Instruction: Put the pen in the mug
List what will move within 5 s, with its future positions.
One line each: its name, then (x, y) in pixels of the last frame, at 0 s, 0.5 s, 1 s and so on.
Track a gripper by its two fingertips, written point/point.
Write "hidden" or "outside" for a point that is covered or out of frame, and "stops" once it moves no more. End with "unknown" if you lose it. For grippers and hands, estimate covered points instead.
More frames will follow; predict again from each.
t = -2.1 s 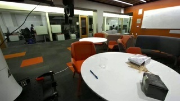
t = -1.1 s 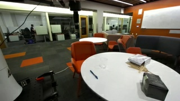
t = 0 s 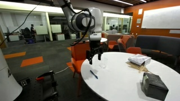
gripper: (92, 64)/(99, 60) (92, 68)/(101, 66) (91, 72)/(99, 69) (91, 76)/(98, 73) (94, 77)/(98, 76) (97, 76)/(97, 76) (98, 76)/(98, 76) (99, 71)/(101, 70) (93, 74)/(99, 71) (93, 77)/(97, 75) (96, 77)/(98, 76)

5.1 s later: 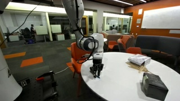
blue pen: (95, 74) (95, 74) (95, 74) (97, 71) (101, 66) (104, 61) (105, 58) (107, 54) (108, 54) (108, 55) (108, 58)
gripper: (96, 77)/(98, 76) (94, 77)/(100, 74) (97, 78)/(100, 76) (99, 76)/(99, 76) (103, 71)/(104, 71) (109, 60)/(109, 60) (112, 52)/(112, 52) (111, 51)/(111, 50) (111, 50)/(112, 50) (111, 52)/(111, 52) (110, 55)/(110, 55)

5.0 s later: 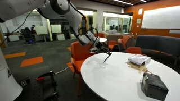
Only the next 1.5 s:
blue pen: (108, 58) (107, 59) (105, 62) (105, 62)

